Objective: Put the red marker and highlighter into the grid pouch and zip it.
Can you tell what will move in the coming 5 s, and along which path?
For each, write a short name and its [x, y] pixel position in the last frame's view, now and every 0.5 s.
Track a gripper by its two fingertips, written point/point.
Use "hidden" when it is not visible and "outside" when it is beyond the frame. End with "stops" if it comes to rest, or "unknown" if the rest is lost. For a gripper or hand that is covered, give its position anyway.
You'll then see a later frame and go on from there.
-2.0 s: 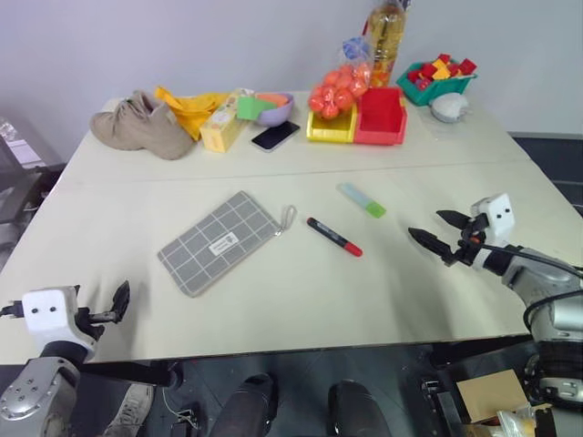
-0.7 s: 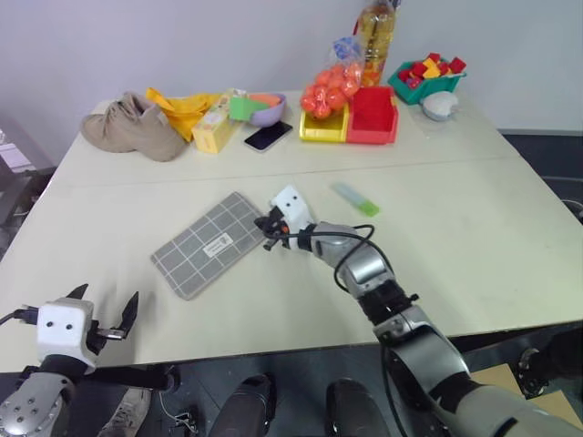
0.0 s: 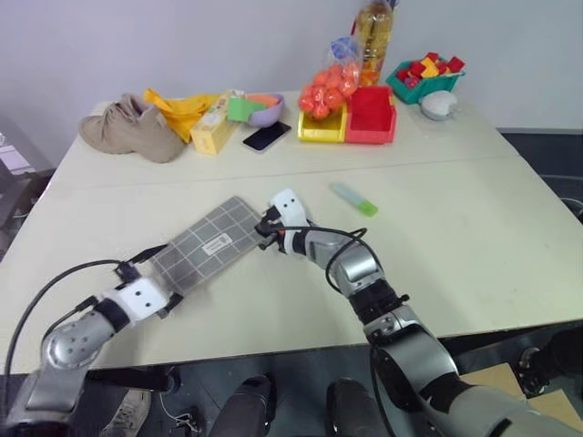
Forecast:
gray grid pouch: [210, 245] [208, 239] [210, 228] [225, 224] [235, 220] [251, 209] [249, 199] [224, 197] [218, 197] [211, 198] [211, 196]
left gripper: [168, 244]/[189, 281] [202, 253]/[197, 268] [189, 242]/[198, 246] [201, 240]/[213, 241] [211, 236]/[223, 236] [226, 225]/[235, 229] [224, 218]/[230, 221] [203, 210]/[210, 217] [195, 209]/[202, 215] [187, 207]/[194, 214] [185, 204]/[192, 211]
right gripper: [254, 228]/[258, 224] [254, 228]/[258, 224] [276, 216]/[296, 194] [268, 205]/[285, 188] [264, 205]/[270, 199] [231, 236]/[234, 229] [224, 249]/[231, 228] [294, 226]/[312, 194] [304, 230]/[324, 203] [315, 234]/[336, 212] [319, 236]/[339, 221]

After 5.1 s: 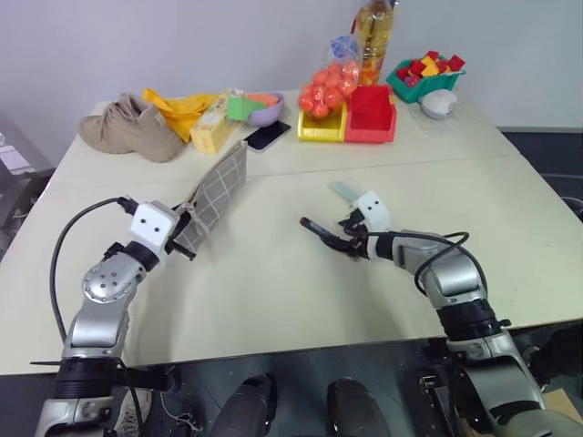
gray grid pouch: [211, 196] [210, 195] [236, 207] [258, 213] [270, 220] [281, 221] [277, 215] [272, 210] [268, 205] [278, 205] [287, 211]
red and black marker: [327, 236] [334, 229] [337, 201] [323, 205] [299, 218] [292, 224] [282, 215] [280, 208] [278, 200] [287, 200] [293, 204]
green highlighter: [353, 198] [353, 198] [353, 198] [353, 198] [353, 198] [353, 198] [352, 196] [349, 193] [347, 190] [327, 205] [322, 211]
left gripper: [185, 203]/[192, 210] [184, 203]/[191, 209] [211, 212]/[215, 220] [232, 220]/[236, 228] [244, 229]/[246, 236] [256, 237]/[255, 244] [250, 229]/[252, 237] [247, 222]/[251, 230] [244, 216]/[251, 223] [250, 216]/[256, 223] [260, 225]/[264, 232]
right gripper: [320, 237]/[338, 223] [328, 231]/[334, 225] [333, 207]/[340, 196] [321, 209]/[325, 198] [298, 219]/[298, 211] [295, 242]/[297, 204] [320, 228]/[318, 193] [339, 217]/[342, 191] [358, 206]/[365, 189] [339, 219]/[346, 203] [333, 222]/[339, 206]

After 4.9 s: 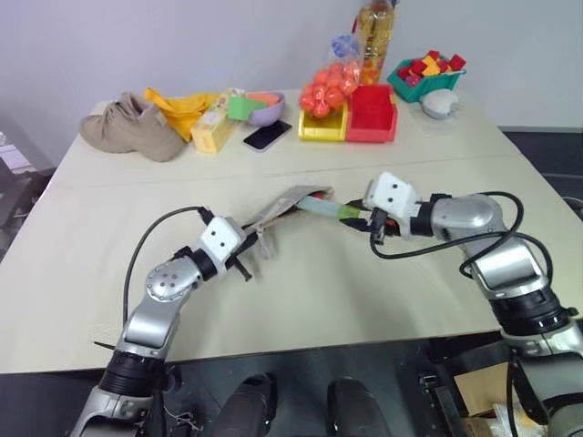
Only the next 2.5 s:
gray grid pouch: [284, 209] [297, 217] [301, 212] [304, 186] [299, 194] [293, 201]
red and black marker: [293, 204] hidden [316, 204] [322, 174] hidden hidden
green highlighter: [327, 208] [300, 225] [302, 209] [310, 179] hidden hidden
left gripper: [256, 223]/[261, 230] [277, 231]/[276, 239] [265, 219]/[272, 226] [273, 198]/[280, 204] [267, 204]/[274, 209] [261, 210]/[269, 215]
right gripper: [339, 219]/[345, 204] [312, 230]/[312, 216] [313, 214]/[320, 174] [288, 219]/[307, 198] [327, 195]/[337, 183] [366, 171]/[366, 168]

